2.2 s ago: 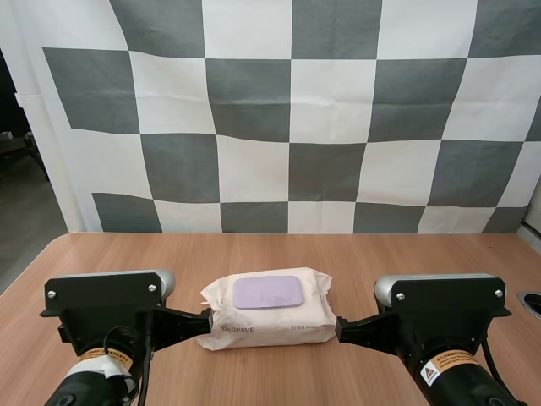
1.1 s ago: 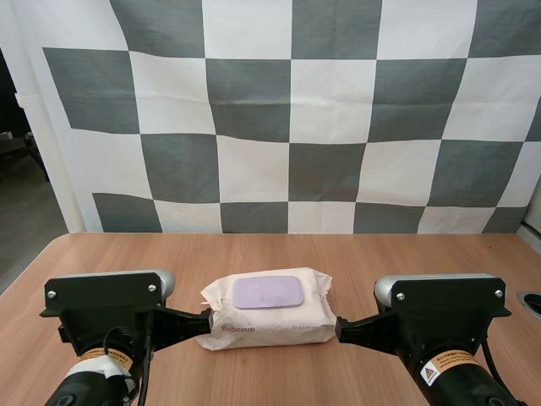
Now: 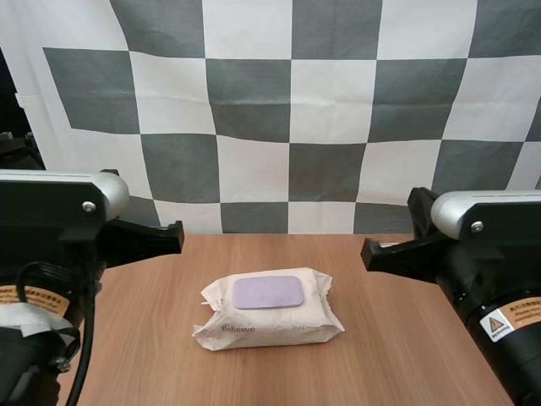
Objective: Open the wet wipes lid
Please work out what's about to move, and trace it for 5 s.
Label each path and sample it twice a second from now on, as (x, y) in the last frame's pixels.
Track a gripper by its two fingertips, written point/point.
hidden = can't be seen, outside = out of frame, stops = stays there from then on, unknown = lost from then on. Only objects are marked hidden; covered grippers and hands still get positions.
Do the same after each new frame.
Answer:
robot's left gripper: (114, 179)/(114, 179) (32, 156)/(32, 156) (12, 163)/(12, 163) (48, 189)/(48, 189) (29, 300)/(29, 300) (119, 361)/(119, 361) (170, 291)/(170, 291) (195, 268)/(221, 268) (189, 311)/(206, 334) (203, 312)/(217, 335) (234, 307)/(246, 333)
robot's right gripper: (419, 197)/(419, 197) (416, 199)/(416, 199) (408, 191)/(408, 191) (401, 191)/(401, 191) (382, 204)/(382, 204) (375, 197)/(375, 197) (351, 228)/(351, 228) (351, 228)/(351, 228) (330, 253)/(332, 252) (307, 269)/(332, 234) (304, 268)/(329, 232)

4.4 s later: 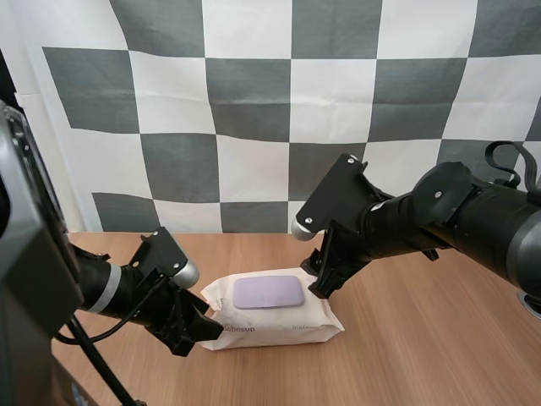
wet wipes pack: (268, 309) (272, 309) (274, 308) (275, 307) stops
purple flip lid: (268, 292) (272, 292) (273, 291) (272, 287) (273, 286) (274, 287) (275, 287) (276, 289) (276, 285) (275, 278) (275, 272)
robot's left gripper: (202, 312)/(216, 335) (232, 307)/(244, 332) (232, 316)/(243, 338) (237, 318)/(239, 320) (238, 318)/(239, 320) (242, 319)/(243, 321) (244, 321)/(245, 323) stops
robot's right gripper: (307, 269)/(332, 234) (304, 268)/(329, 232) (301, 284)/(322, 244) (279, 314)/(287, 267) (283, 316)/(288, 271) (280, 306)/(285, 278) (278, 314)/(283, 285) (280, 313)/(282, 297) (281, 302)/(282, 296) (282, 291)/(282, 290) (283, 268)/(284, 267)

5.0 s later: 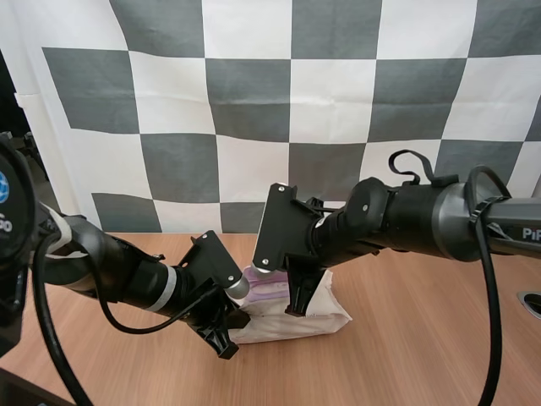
robot's left gripper: (244, 323)/(245, 325) (246, 324)/(247, 326) (246, 324)/(247, 326) (247, 324)/(247, 326) (247, 324)/(247, 325) (247, 324)/(248, 325) (243, 319)/(251, 338) (232, 270)/(249, 306) (206, 191)/(215, 204) (229, 216)/(229, 216) (283, 225)/(283, 225)
robot's right gripper: (283, 268)/(284, 267) (282, 260)/(282, 259) (276, 254)/(277, 253) (277, 257)/(277, 257) (277, 270)/(277, 270) (274, 243)/(274, 243) (290, 204)/(290, 204) (349, 168)/(349, 168) (374, 99)/(374, 99) (386, 90)/(386, 90) (381, 102)/(381, 102)

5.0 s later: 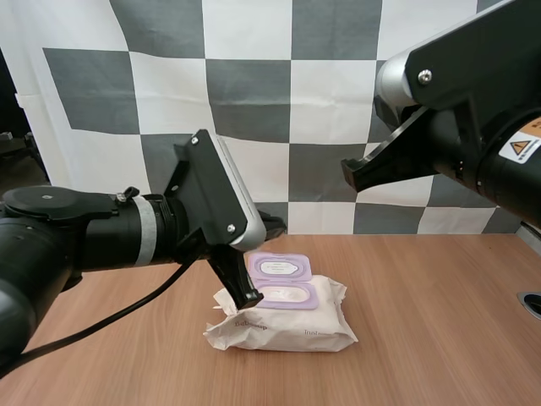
robot's left gripper: (283, 225)/(283, 225) (308, 110)/(308, 110) (281, 125)/(281, 125) (254, 128)/(254, 128) (142, 188)/(142, 188) (154, 247)/(154, 247) (174, 284)/(174, 284) (150, 289)/(150, 289) (155, 289)/(155, 289) (150, 287)/(150, 287) (150, 286)/(150, 286)
robot's right gripper: (381, 102)/(381, 102) (409, 56)/(409, 56) (424, 79)/(424, 79) (419, 111)/(419, 111) (417, 168)/(417, 168) (387, 247)/(387, 247) (378, 287)/(378, 287) (379, 292)/(379, 292) (385, 291)/(385, 291) stops

